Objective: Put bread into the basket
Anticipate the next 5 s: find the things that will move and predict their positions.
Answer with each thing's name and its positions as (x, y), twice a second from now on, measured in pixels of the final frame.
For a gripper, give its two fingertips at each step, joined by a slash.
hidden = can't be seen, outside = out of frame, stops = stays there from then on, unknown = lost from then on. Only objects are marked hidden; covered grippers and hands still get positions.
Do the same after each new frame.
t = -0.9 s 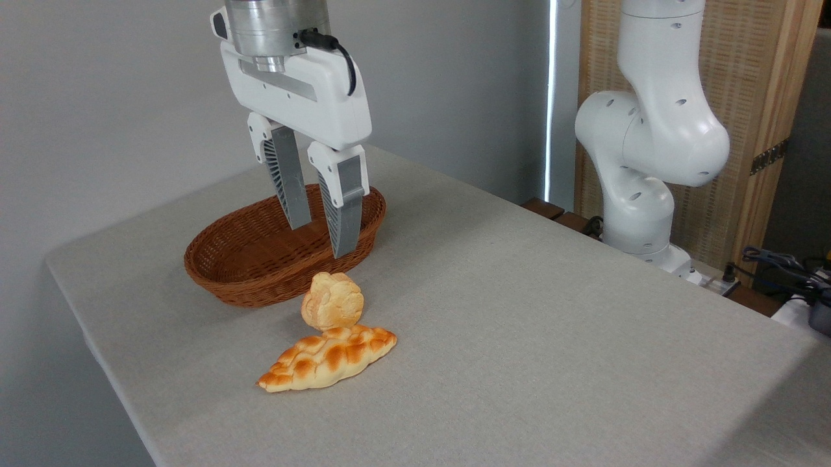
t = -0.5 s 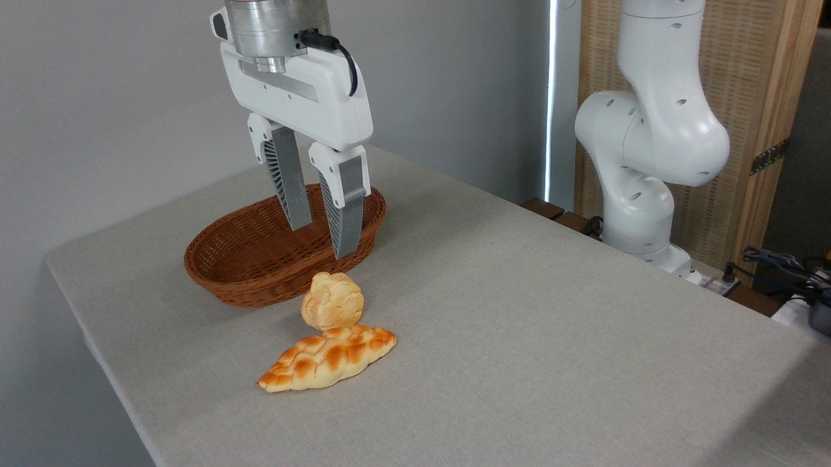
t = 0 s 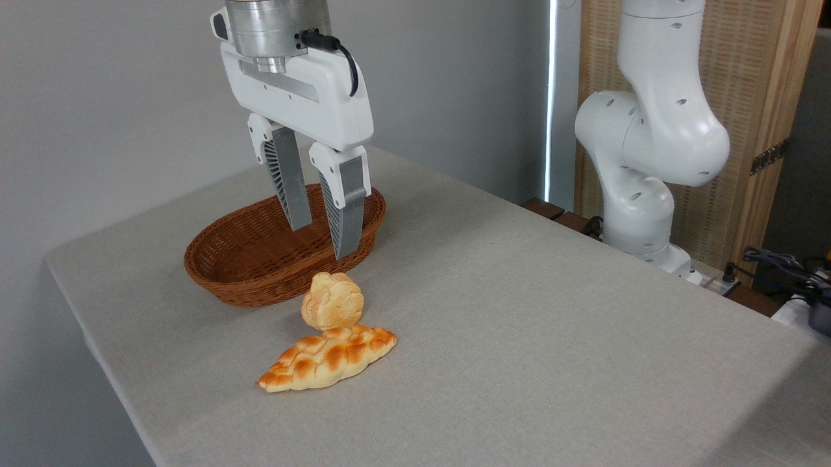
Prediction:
round bread roll: (332, 301) (332, 301) (332, 301) (331, 301) (330, 300) (321, 293) (286, 259) (257, 236) (252, 252) (249, 262) (249, 262)
robot gripper: (301, 226)/(345, 254) (308, 244)/(349, 272) (315, 262)/(352, 289) (319, 275)/(350, 298) (320, 285)/(344, 303) (314, 285)/(332, 299) (279, 251)/(298, 264) (249, 222)/(269, 237) (234, 219)/(265, 241) (239, 209)/(275, 236) (278, 219)/(321, 247)

